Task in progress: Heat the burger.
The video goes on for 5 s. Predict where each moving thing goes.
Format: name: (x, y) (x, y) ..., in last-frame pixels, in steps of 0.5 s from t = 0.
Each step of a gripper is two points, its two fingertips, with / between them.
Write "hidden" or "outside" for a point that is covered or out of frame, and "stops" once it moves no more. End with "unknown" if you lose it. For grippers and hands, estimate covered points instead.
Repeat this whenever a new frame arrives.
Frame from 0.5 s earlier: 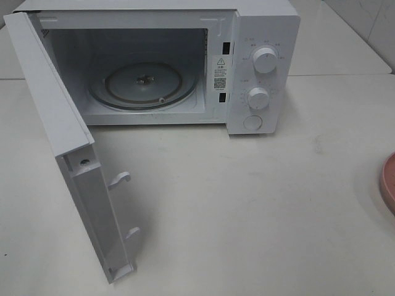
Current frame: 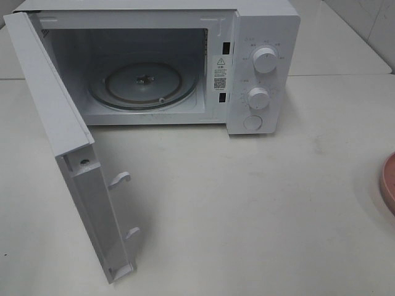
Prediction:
white microwave door: (68, 141) (68, 141) (68, 141) (68, 141) (68, 141) (91, 128) (118, 107) (129, 86) (131, 80) stops
black robot gripper: outside outside outside outside (12, 104)/(15, 134) (47, 90)/(58, 116) (85, 84)/(109, 102) (117, 73)/(149, 86) (144, 72)/(177, 82) (166, 72)/(198, 81) (184, 71)/(215, 79)

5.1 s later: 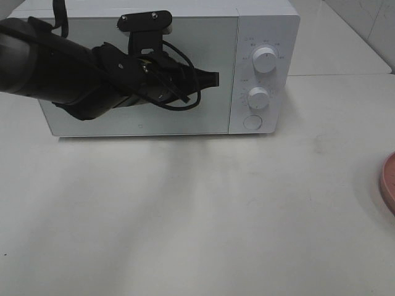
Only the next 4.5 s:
black robot gripper: (188, 71)/(218, 79) (175, 126)/(171, 124) (163, 180)/(124, 168) (90, 179)/(28, 175) outside outside outside outside outside outside

